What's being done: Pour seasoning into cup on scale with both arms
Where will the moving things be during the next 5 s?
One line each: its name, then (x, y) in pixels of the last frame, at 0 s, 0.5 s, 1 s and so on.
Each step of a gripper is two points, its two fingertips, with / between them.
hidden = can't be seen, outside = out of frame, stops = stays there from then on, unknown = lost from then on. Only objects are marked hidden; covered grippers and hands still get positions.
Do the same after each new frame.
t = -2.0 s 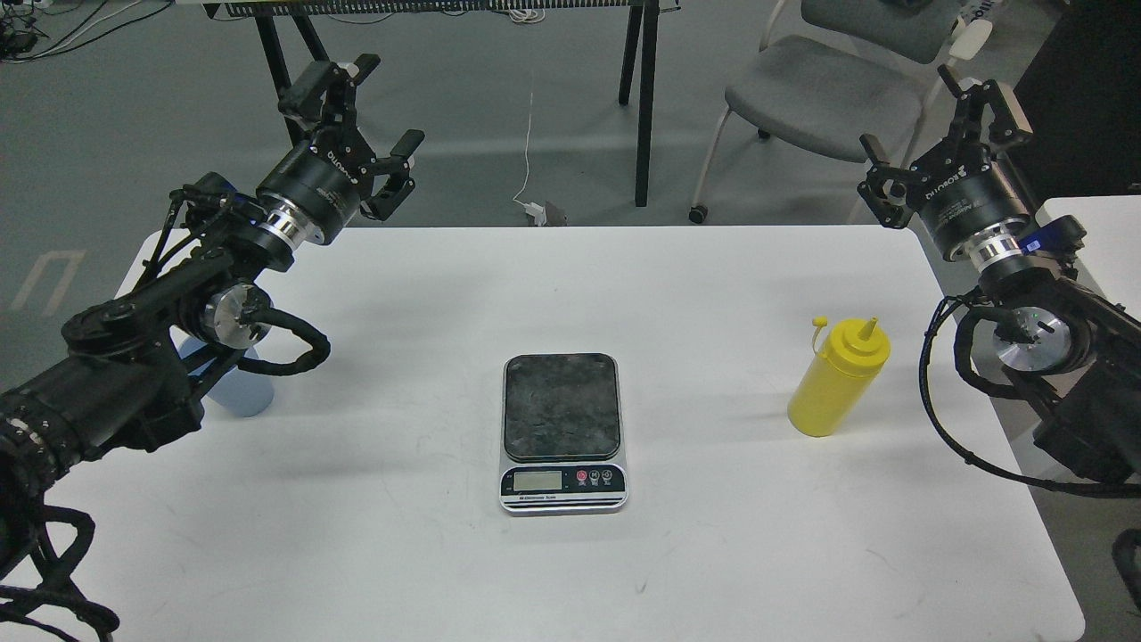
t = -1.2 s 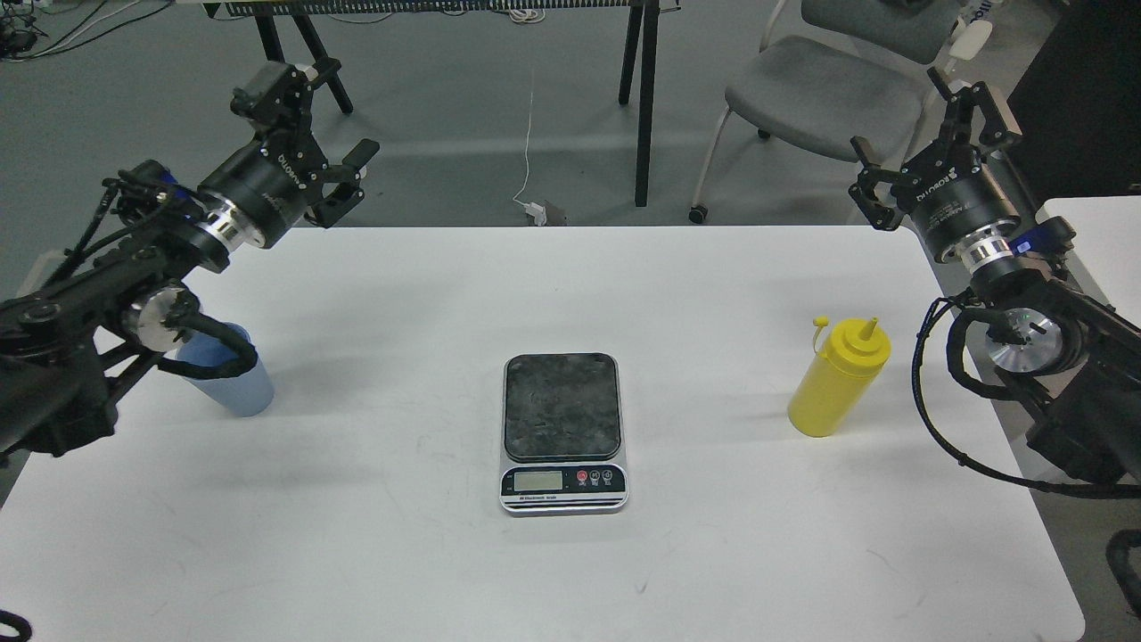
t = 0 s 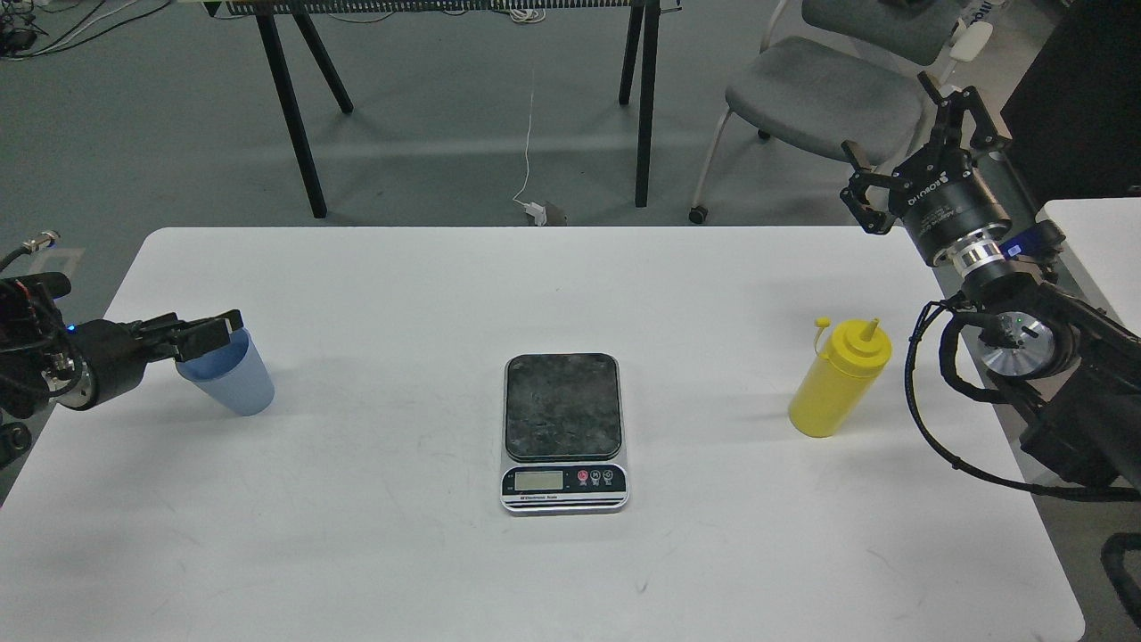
blue plastic cup: (226, 369) (228, 369) (228, 372) (221, 361) (257, 297) (401, 256) (509, 321) (559, 361) (568, 373) (571, 377) (590, 378)
robot's left gripper: (237, 320)/(178, 321) (226, 333)/(166, 332) (212, 353)/(173, 351) (195, 358)/(192, 358) (205, 294)/(202, 294) (392, 236)/(389, 234) (525, 308)/(523, 305) (549, 338)/(548, 334) (576, 348)/(574, 344) (562, 357)/(559, 350) (586, 375)/(570, 342)

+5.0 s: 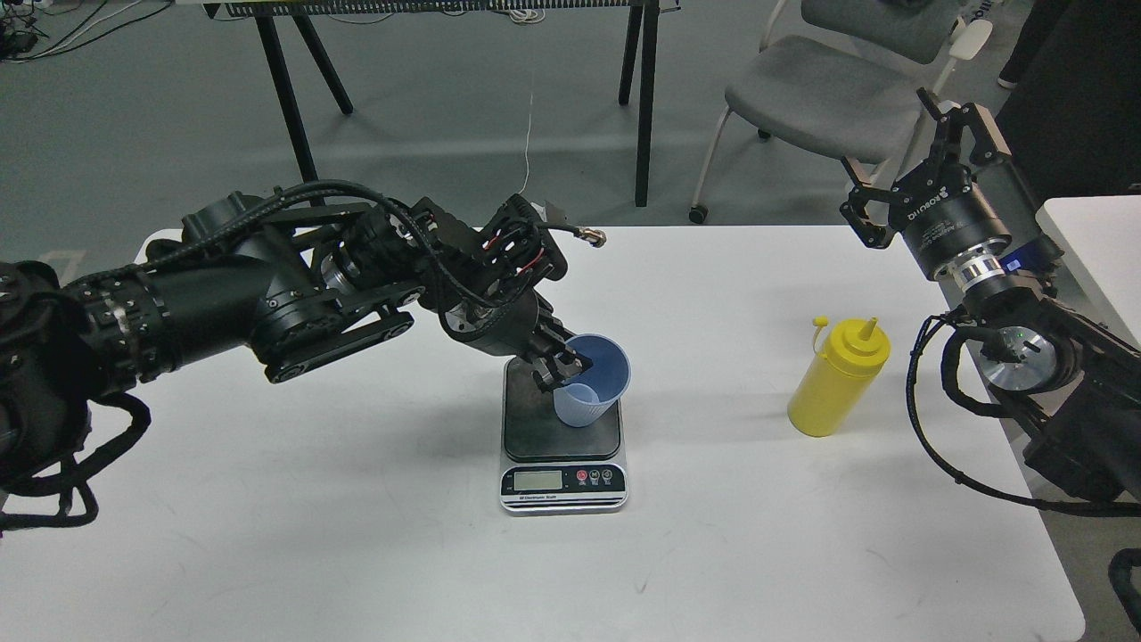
yellow squeeze bottle: (838, 378) (838, 378) (838, 378) (838, 378) (838, 378) (838, 378) (838, 378) (836, 369) (823, 331) (798, 277) (707, 225)
robot's left gripper: (585, 375)/(569, 341) (591, 266)/(565, 237) outside/(341, 9) (269, 21)/(300, 80) (262, 55)/(290, 111) (231, 49)/(261, 106) (218, 44)/(248, 102) (219, 45)/(249, 103) (220, 48)/(250, 105) (219, 38)/(250, 96) (229, 38)/(260, 96)
robot's right gripper: (922, 93)/(851, 154) (921, 94)/(850, 155) outside/(1058, 143) (1112, 320)/(1011, 342) (975, 376)/(889, 399) (925, 390)/(843, 412) (885, 368)/(806, 390) (864, 358)/(804, 374) (855, 356)/(819, 366) (814, 258)/(788, 277) (713, 151)/(716, 173)

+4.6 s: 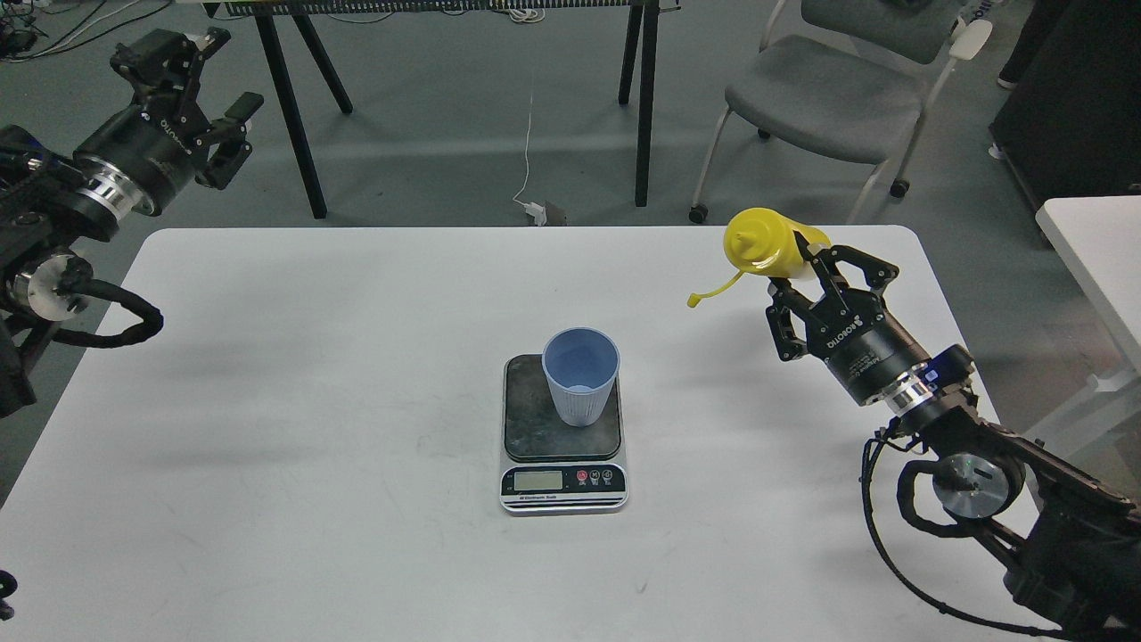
yellow squeeze bottle: (777, 246) (693, 220) (609, 197) (541, 214) (555, 221) (682, 143) (817, 74) (842, 230) (844, 340) (824, 366) (831, 380)
robot's left gripper: (221, 36)/(252, 95) (230, 37)/(261, 96) (230, 30)/(261, 88) (229, 27)/(261, 86) (230, 27)/(261, 86) (230, 26)/(261, 86) (232, 27)/(263, 86) (253, 33)/(283, 92) (255, 39)/(285, 98) (265, 42)/(293, 101) (266, 37)/(294, 96)
robot's right gripper: (791, 233)/(769, 256) (695, 152)/(702, 172) (587, 220)/(606, 217) (536, 233)/(555, 225) (547, 238)/(566, 229) (574, 173)/(593, 177) (855, 74)/(825, 107) (855, 276)/(821, 291) (865, 335)/(832, 344) (847, 356)/(809, 365) (871, 370)/(793, 392)

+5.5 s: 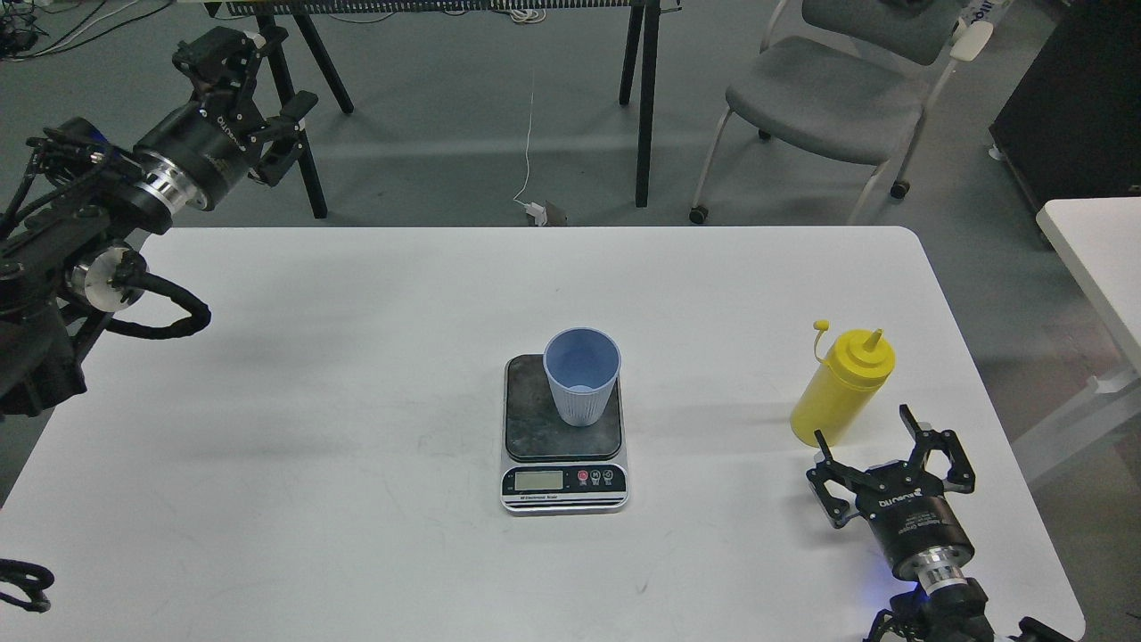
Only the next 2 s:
robot's left gripper: (282, 35)/(310, 94) (295, 35)/(322, 95) (299, 22)/(328, 82) (304, 20)/(333, 81) (268, 0)/(304, 63)
robot's right gripper: (902, 410)/(823, 432) outside/(1058, 370) (1017, 24)/(957, 103) outside/(790, 75) (880, 50)/(812, 114)

